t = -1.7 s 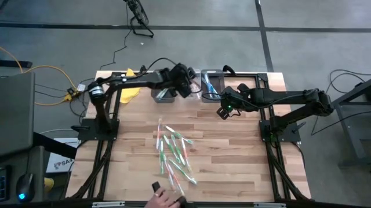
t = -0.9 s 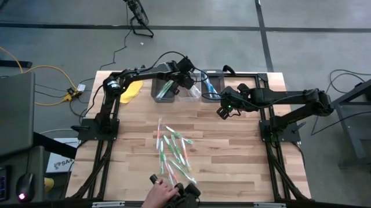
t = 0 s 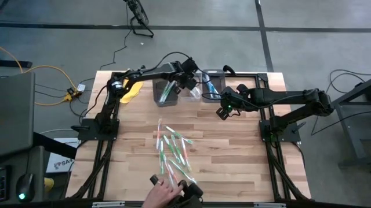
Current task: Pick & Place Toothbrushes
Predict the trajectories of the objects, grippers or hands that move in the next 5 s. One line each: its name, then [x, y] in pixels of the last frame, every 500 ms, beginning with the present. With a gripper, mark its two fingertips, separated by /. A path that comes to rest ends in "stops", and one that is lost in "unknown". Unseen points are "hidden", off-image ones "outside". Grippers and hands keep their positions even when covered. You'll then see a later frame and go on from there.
wrapped red toothbrush: [159, 134] [159, 134] [159, 134] [159, 134] [159, 134] [159, 134] [159, 133] [159, 133] [165, 118] [171, 111] [174, 109]
robot's left gripper: [190, 79]/[187, 83] [181, 82]/[179, 85] [165, 97]/[165, 98] [152, 119]/[151, 119] [152, 128]/[150, 129] [160, 128]/[154, 132] [159, 130]/[155, 132] [151, 129]/[151, 129] [163, 116]/[163, 117] [173, 108]/[173, 109] [173, 108]/[173, 108]
robot's right gripper: [222, 102]/[225, 99] [222, 102]/[225, 99] [223, 103]/[226, 99] [223, 103]/[226, 99] [223, 103]/[226, 99] [223, 103]/[226, 99] [222, 103]/[225, 99] [221, 104]/[224, 101] [197, 109]/[199, 105] [183, 116]/[184, 111] [174, 118]/[175, 112]

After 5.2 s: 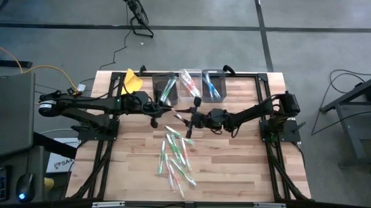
wrapped red toothbrush: [174, 109] [181, 107] [186, 96] [190, 85] stops
robot's left gripper: [173, 108]/[173, 108] [168, 98]/[168, 105] [162, 103]/[162, 110] [161, 107]/[161, 115] stops
robot's right gripper: [174, 115]/[175, 111] [178, 104]/[178, 104] [188, 76]/[189, 75] [188, 75]/[188, 74] [187, 74]/[188, 73] [185, 81]/[189, 78] [187, 84]/[194, 80] [189, 91]/[189, 91] [190, 95]/[190, 95] [191, 92]/[191, 92] [194, 104]/[195, 103]

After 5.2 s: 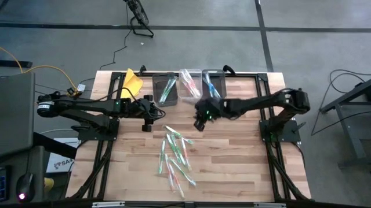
wrapped green toothbrush: [179, 135] [179, 135] [179, 135] [179, 134] [178, 121] [175, 111] [174, 110] [173, 111] [172, 105] [168, 92] [164, 82]
robot's left gripper: [160, 110]/[160, 117] [160, 110]/[160, 117] [160, 110]/[160, 117] [160, 110]/[160, 118] [162, 110]/[161, 117] [167, 104]/[167, 112] [164, 98]/[164, 105] [163, 102]/[163, 103] [163, 103]/[163, 103] [155, 90]/[155, 90] [158, 94]/[158, 94]
robot's right gripper: [194, 117]/[195, 114] [190, 137]/[192, 130] [190, 145]/[193, 139] [189, 141]/[190, 138] [190, 131]/[190, 130] [188, 117]/[188, 116] [181, 120]/[181, 119] [182, 117]/[182, 116] [180, 119]/[183, 113] [191, 109]/[196, 102] [192, 107]/[198, 101]

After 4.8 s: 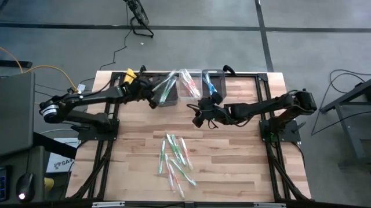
wrapped green toothbrush: [163, 81] [164, 83] [164, 84] [164, 86] [164, 86] [165, 87] [165, 88] [166, 89] [166, 89] [163, 88] [162, 87]
robot's left gripper: [156, 91]/[156, 91] [162, 94]/[162, 94] [160, 96]/[160, 96] [159, 95]/[160, 95] [160, 91]/[163, 92] [157, 93]/[161, 96] [162, 86]/[166, 90] [171, 87]/[171, 87] [173, 86]/[173, 86] [168, 84]/[168, 84] [169, 87]/[169, 87]

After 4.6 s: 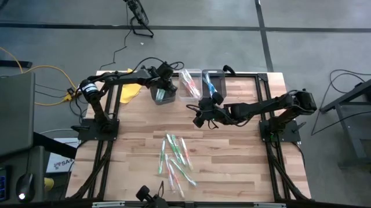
wrapped red toothbrush: [186, 154] [186, 154] [186, 154] [186, 154] [186, 154] [186, 154] [186, 154] [186, 154] [186, 154] [189, 152] [191, 147]
robot's left gripper: [168, 84]/[168, 84] [168, 87]/[168, 87] [165, 84]/[167, 86] [163, 82]/[167, 85] [162, 84]/[162, 85] [159, 85]/[160, 85] [159, 83]/[164, 86] [155, 90]/[159, 94] [154, 103]/[156, 108] stops
robot's right gripper: [194, 108]/[199, 102] [196, 109]/[201, 102] [196, 109]/[201, 103] [196, 109]/[201, 103] [196, 109]/[201, 103] [196, 109]/[201, 103] [196, 109]/[201, 103] [194, 126]/[198, 120] [188, 150]/[192, 143] [184, 151]/[188, 145] [190, 145]/[190, 145]

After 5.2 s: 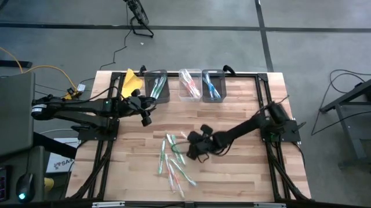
wrapped red toothbrush: [192, 144] [192, 111] [191, 87] stops
robot's right gripper: [190, 140]/[190, 139] [188, 101]/[188, 100] [191, 81]/[191, 81] [190, 78]/[190, 77] [189, 81]/[189, 80] [188, 82]/[190, 80] [189, 84]/[193, 81] [185, 117]/[188, 113] [177, 136]/[180, 131] [174, 140]/[176, 135] [174, 143]/[176, 138]

